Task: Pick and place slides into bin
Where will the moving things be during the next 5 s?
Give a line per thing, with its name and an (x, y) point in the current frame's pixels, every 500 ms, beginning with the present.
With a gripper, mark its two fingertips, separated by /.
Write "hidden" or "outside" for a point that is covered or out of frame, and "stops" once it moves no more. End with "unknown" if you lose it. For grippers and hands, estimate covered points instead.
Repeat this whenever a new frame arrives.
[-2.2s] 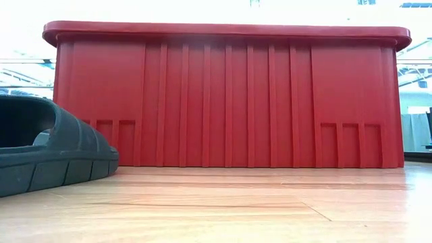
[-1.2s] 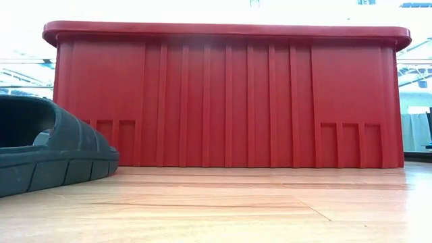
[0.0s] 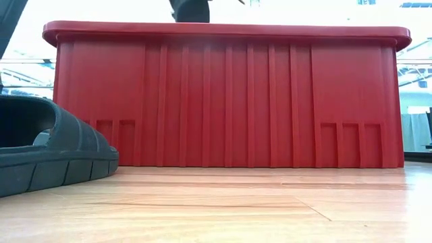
left gripper: (206, 71)/(192, 71) (205, 93)/(191, 93) (203, 114)/(190, 114) (203, 132)/(188, 132) (207, 134)/(181, 134) (209, 129)/(175, 129) (207, 114)/(175, 114) (203, 75)/(175, 75) outside outside outside

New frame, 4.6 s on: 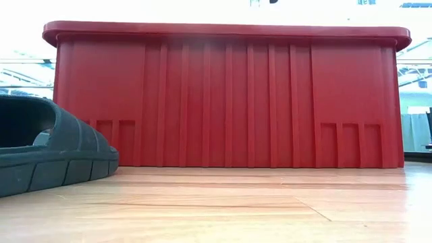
black slide sandal: (39, 147) (39, 147) (39, 147) (44, 145) (42, 112) (41, 20) hidden (183, 2) hidden hidden hidden
left gripper: outside outside (76, 111)/(24, 126) (81, 119)/(30, 130) (79, 117)/(28, 123) outside outside outside (192, 61)/(175, 61) (195, 72)/(179, 72) (199, 91)/(186, 91)

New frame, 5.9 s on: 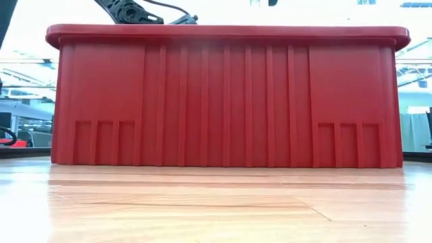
left gripper: (209, 101)/(186, 101) (213, 91)/(179, 91) (199, 74)/(168, 74) (193, 57)/(165, 57) outside outside outside outside outside outside outside

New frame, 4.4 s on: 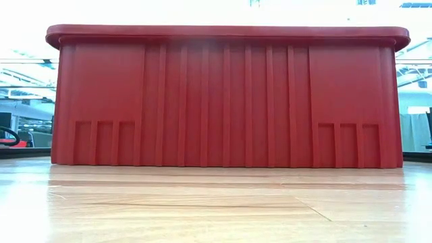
left gripper: outside outside outside outside outside outside (71, 10)/(51, 0) (99, 21)/(85, 0) (107, 31)/(96, 10) (109, 39)/(101, 22) (109, 34)/(101, 14)
right gripper: outside outside outside outside outside outside (356, 5)/(366, 0) (356, 22)/(359, 0) (340, 25)/(347, 0) (319, 26)/(333, 0) (319, 24)/(331, 5)

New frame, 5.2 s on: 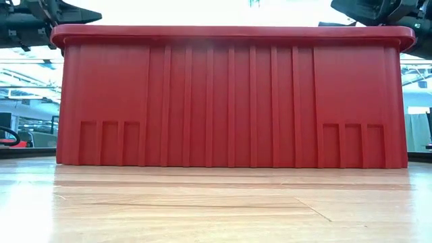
left gripper: (110, 35)/(102, 16) (105, 44)/(93, 27) stops

